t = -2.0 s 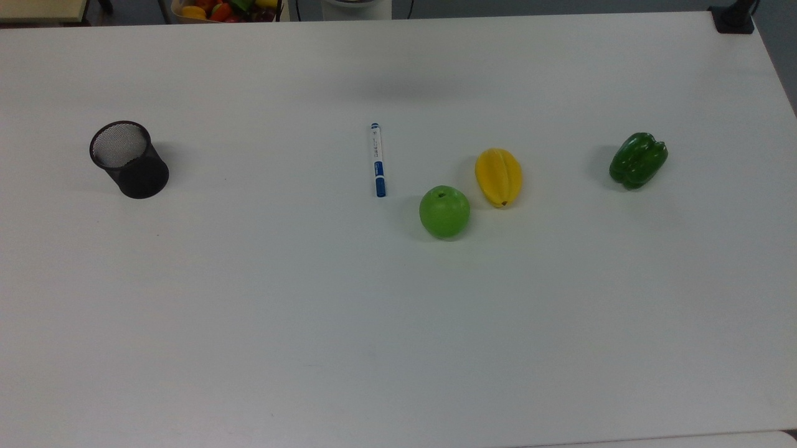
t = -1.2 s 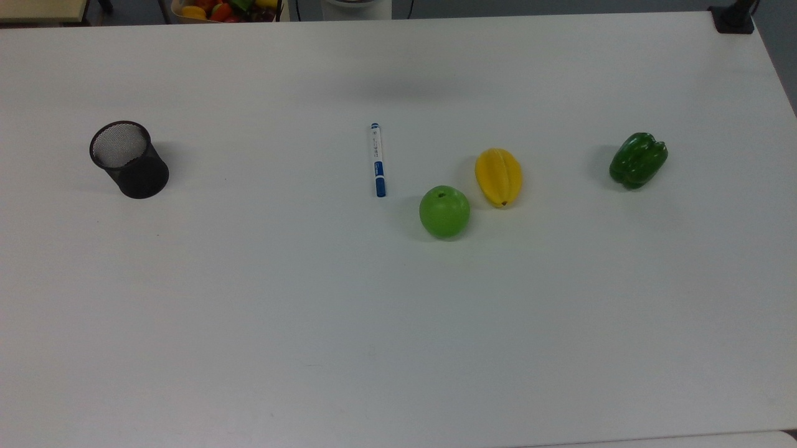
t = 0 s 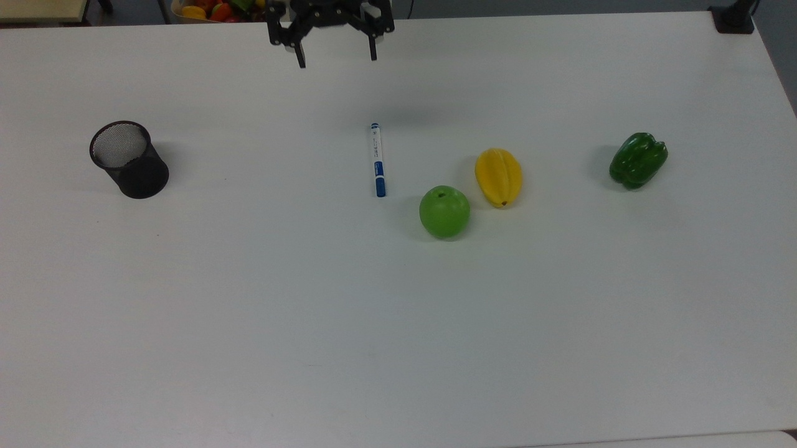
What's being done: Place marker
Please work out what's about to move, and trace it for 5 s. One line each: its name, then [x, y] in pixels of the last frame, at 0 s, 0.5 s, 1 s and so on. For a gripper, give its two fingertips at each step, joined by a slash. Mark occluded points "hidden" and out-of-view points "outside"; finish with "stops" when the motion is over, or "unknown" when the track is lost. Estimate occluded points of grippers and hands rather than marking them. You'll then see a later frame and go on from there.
white marker with blue cap: [377, 159] [377, 159] [377, 159] [377, 159] [377, 159] [376, 148] [367, 123] [349, 51] [296, 4] [192, 8] [128, 64]
black two-finger robot gripper: [303, 67]/[374, 60] [334, 122]/[398, 115] [347, 158]/[402, 153] [363, 177]/[402, 174] [371, 180]/[394, 177] [371, 169]/[385, 166] [362, 143]/[376, 141] [346, 72]/[362, 70] outside outside [112, 74]/[127, 79]

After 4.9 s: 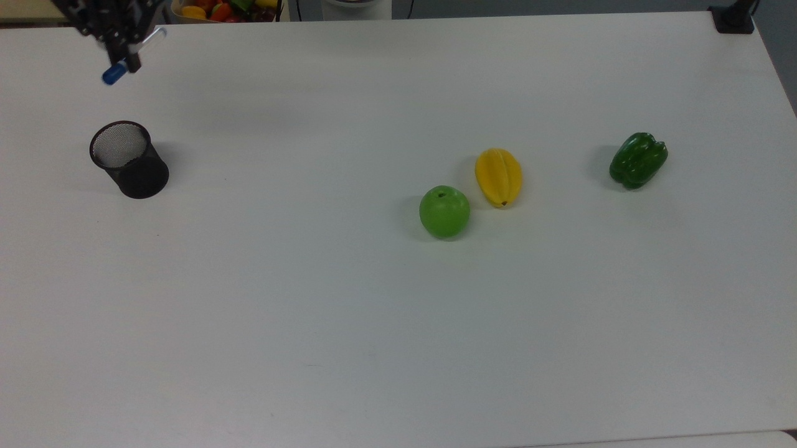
white marker with blue cap: [135, 56] [93, 105] [78, 131] [85, 144] [111, 155] [127, 161] stops
black two-finger robot gripper: [120, 66]/[135, 71] [77, 115]/[90, 119] [61, 141]/[75, 144] [68, 152]/[81, 156] [65, 150]/[95, 160] [61, 137]/[113, 155] [76, 89]/[139, 103] outside outside [258, 4]/[335, 3] [257, 21]/[336, 19]

